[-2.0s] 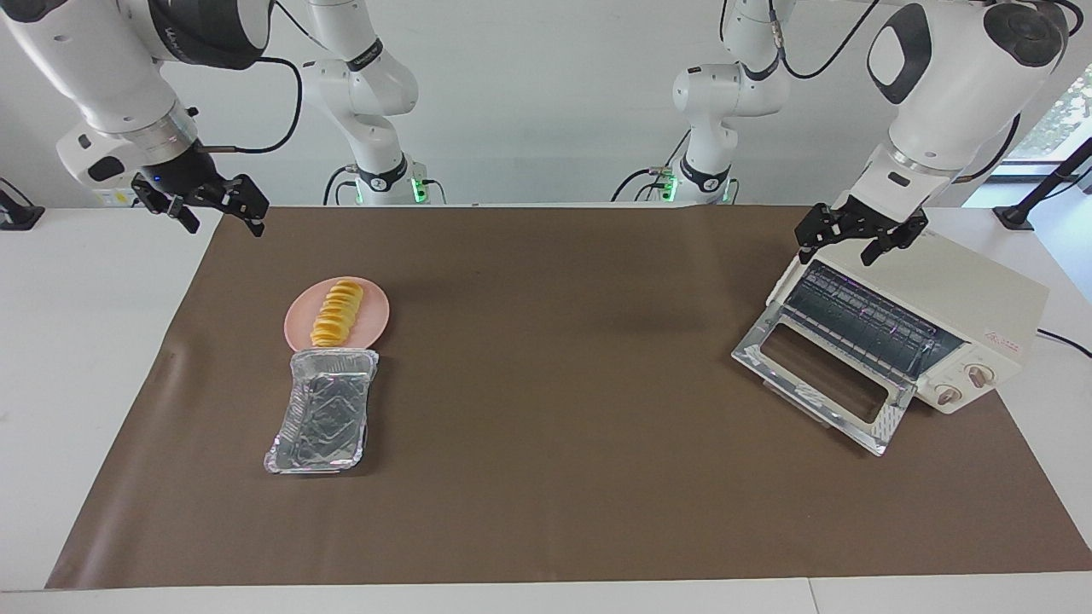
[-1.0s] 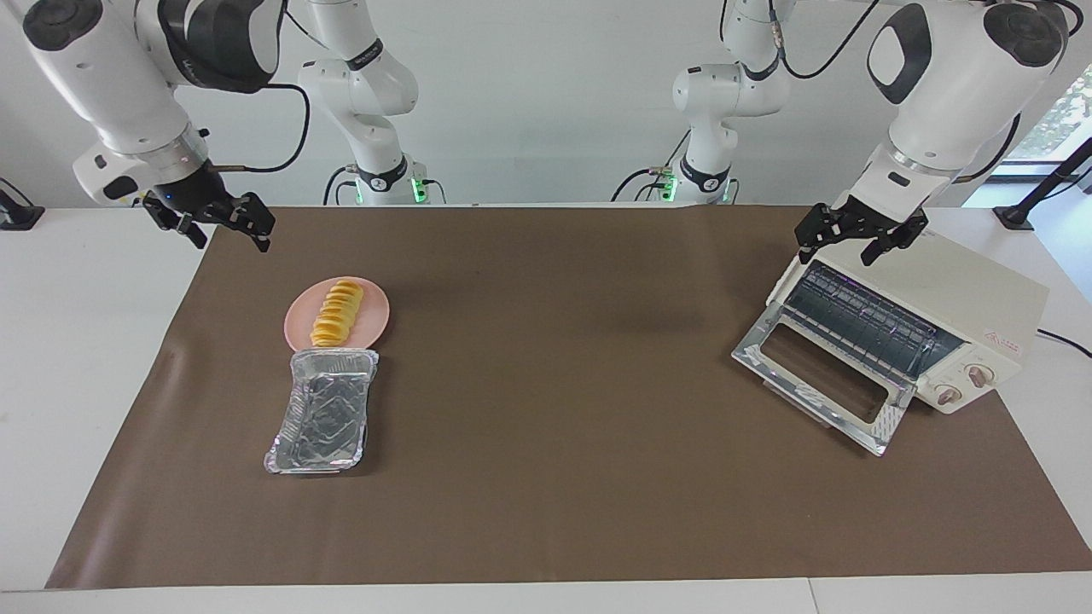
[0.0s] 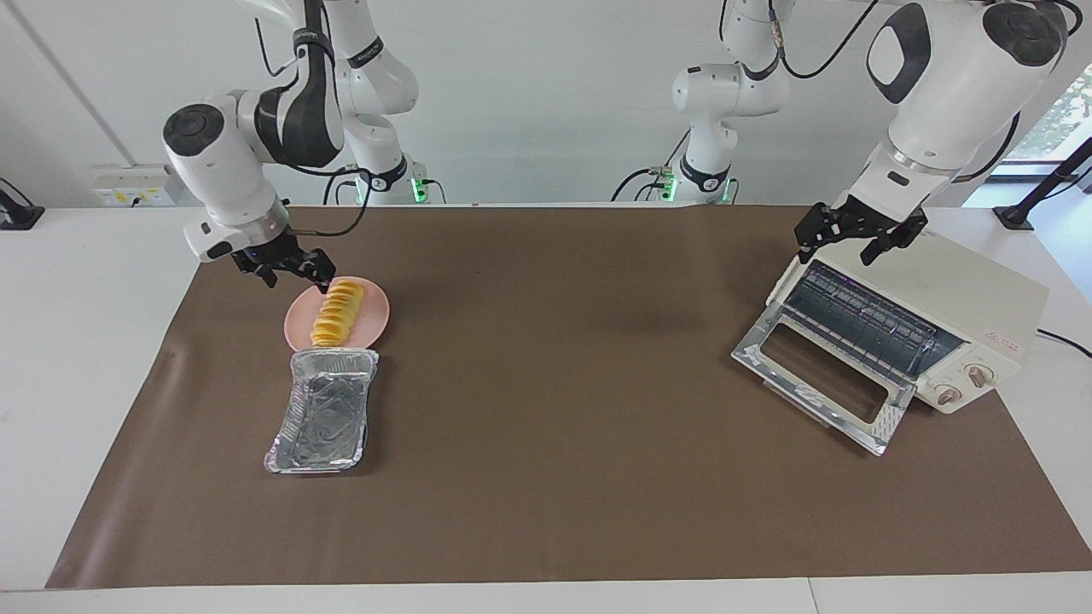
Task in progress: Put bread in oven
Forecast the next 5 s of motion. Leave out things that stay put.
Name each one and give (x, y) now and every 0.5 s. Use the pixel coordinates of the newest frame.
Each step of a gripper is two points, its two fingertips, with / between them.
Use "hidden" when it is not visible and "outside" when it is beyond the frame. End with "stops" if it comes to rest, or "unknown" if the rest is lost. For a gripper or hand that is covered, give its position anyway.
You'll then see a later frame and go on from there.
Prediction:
yellow ridged bread loaf: (338, 312) (338, 312) (338, 312) (335, 311) (324, 292) (292, 331) (287, 390) (321, 419) (325, 418) (335, 419) (336, 420)
robot's right gripper: (303, 310)/(350, 316) (316, 318)/(361, 323) (315, 314)/(359, 317) (330, 316)/(348, 317) (323, 282)/(339, 283) (272, 329)/(291, 329) (259, 405)/(280, 406) (310, 424)/(330, 423) (314, 416)/(335, 415) (296, 408)/(346, 407) (256, 407)/(308, 407)

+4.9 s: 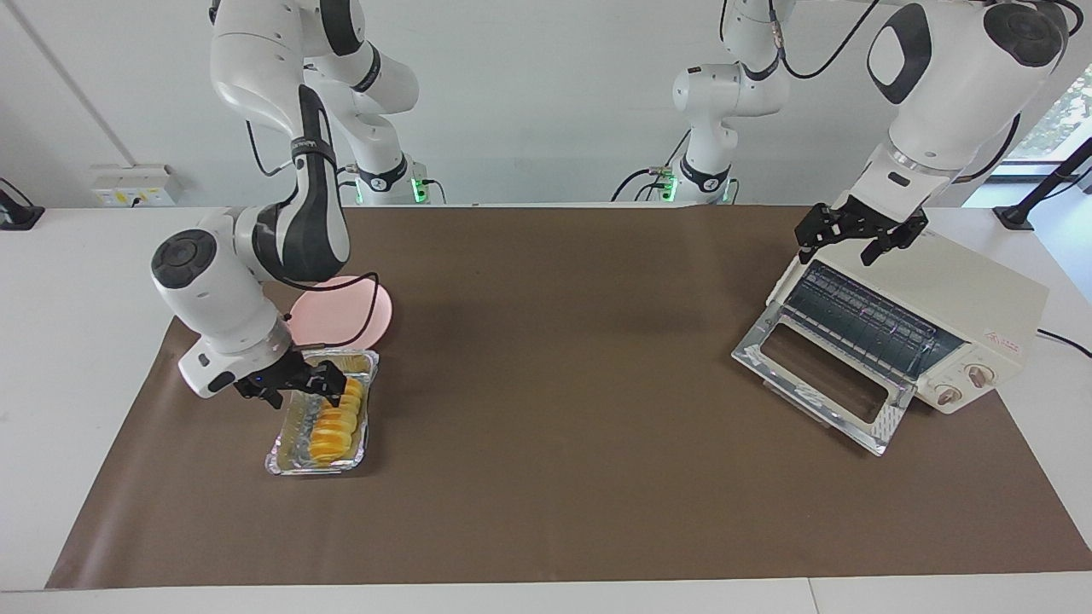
yellow ridged bread loaf: (336, 420) (336, 420) (336, 420) (332, 421) (348, 421) (415, 418) (494, 413) (573, 409) (584, 413) stops
aluminium foil tray: (324, 411) (324, 411) (324, 411) (320, 412) (337, 413) (407, 409) (488, 405) (569, 400) (582, 404) stops
robot's right gripper: (263, 405)/(316, 404) (253, 410)/(302, 411) (272, 412)/(300, 413) (286, 413)/(287, 413) (318, 412)/(319, 412) (416, 405)/(417, 405) (515, 394)/(516, 394) (549, 400)/(550, 400) (540, 399)/(561, 399) (477, 376)/(530, 381) (322, 305)/(382, 306)

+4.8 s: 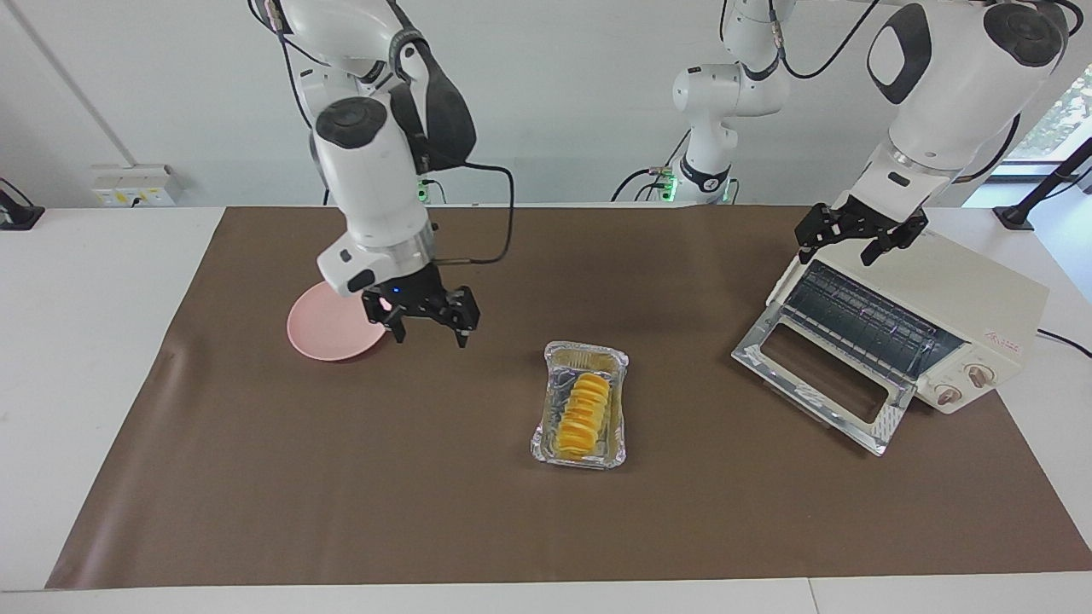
robot's left gripper: (808, 260)/(866, 261) (808, 260)/(866, 261) (773, 260)/(831, 260) (696, 276)/(755, 280) (590, 310)/(647, 321) (521, 306)/(575, 317) (517, 344)/(570, 352) (512, 370)/(562, 378) (506, 384)/(555, 392) (512, 387)/(554, 392) (520, 389)/(551, 392)
robot's right gripper: (373, 326)/(431, 329) (251, 278)/(312, 277) (230, 250)/(289, 251) (222, 242)/(280, 245) stops

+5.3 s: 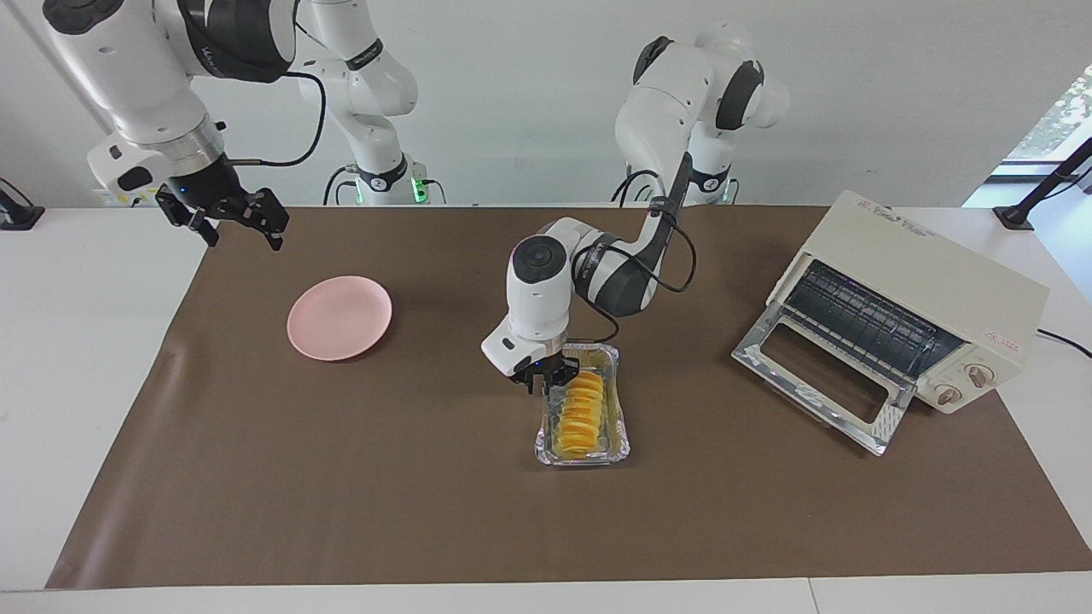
yellow ridged bread loaf: (580, 413) (580, 417) (618, 412) (688, 394) (729, 389) (802, 371) (835, 365) (850, 360) (876, 353) (875, 353) (863, 355)
aluminium foil tray: (582, 404) (580, 408) (619, 405) (691, 391) (729, 386) (806, 364) (837, 361) (852, 357) (877, 351) (877, 350) (866, 351)
robot's left gripper: (529, 392)/(546, 393) (542, 395)/(542, 395) (577, 401)/(578, 401) (636, 400)/(637, 399) (714, 393)/(714, 392) (771, 389)/(772, 389) (801, 388)/(801, 387) (816, 378)/(817, 377) (839, 372)/(839, 371) (842, 372)/(842, 372) (825, 371)/(826, 371)

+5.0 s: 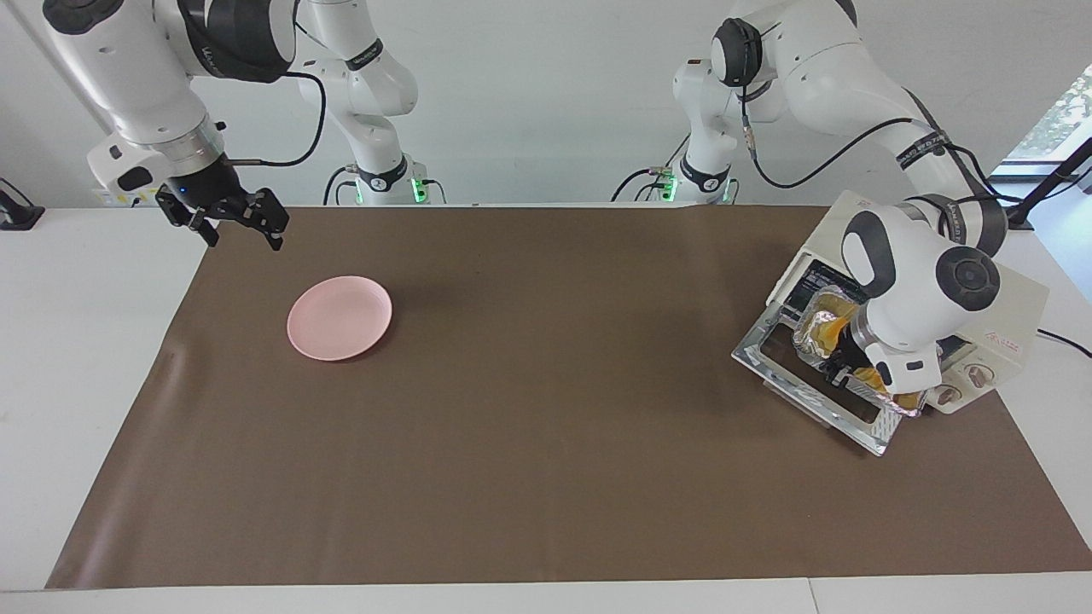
yellow ridged bread loaf: (862, 355) (873, 333) (872, 329) stops
aluminium foil tray: (865, 351) (874, 329) (873, 326) stops
robot's left gripper: (825, 371)/(825, 370) (842, 346)/(843, 345) (849, 341)/(850, 341) (839, 337)/(840, 336) (836, 337)/(837, 336) (838, 341)/(842, 333) (852, 348)/(867, 327) (847, 355)/(875, 319) (850, 333)/(887, 300) (837, 324)/(879, 296) (845, 312)/(888, 286)

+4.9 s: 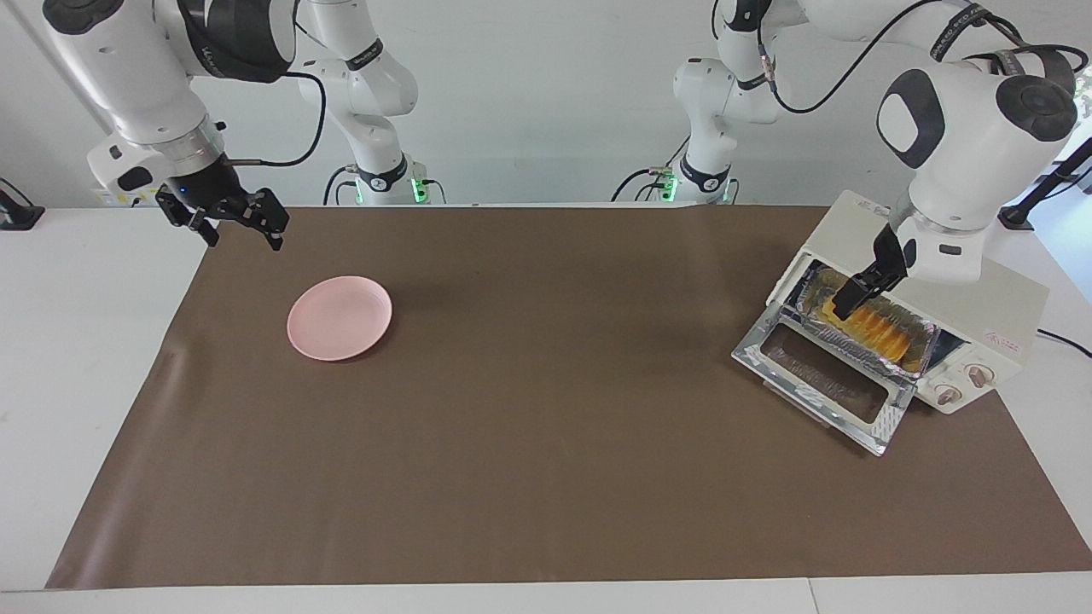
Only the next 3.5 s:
robot's left gripper: (844, 315)/(886, 288) (856, 272)/(904, 255) (859, 231)/(911, 225) (848, 208)/(901, 205) (843, 210)/(899, 211) stops

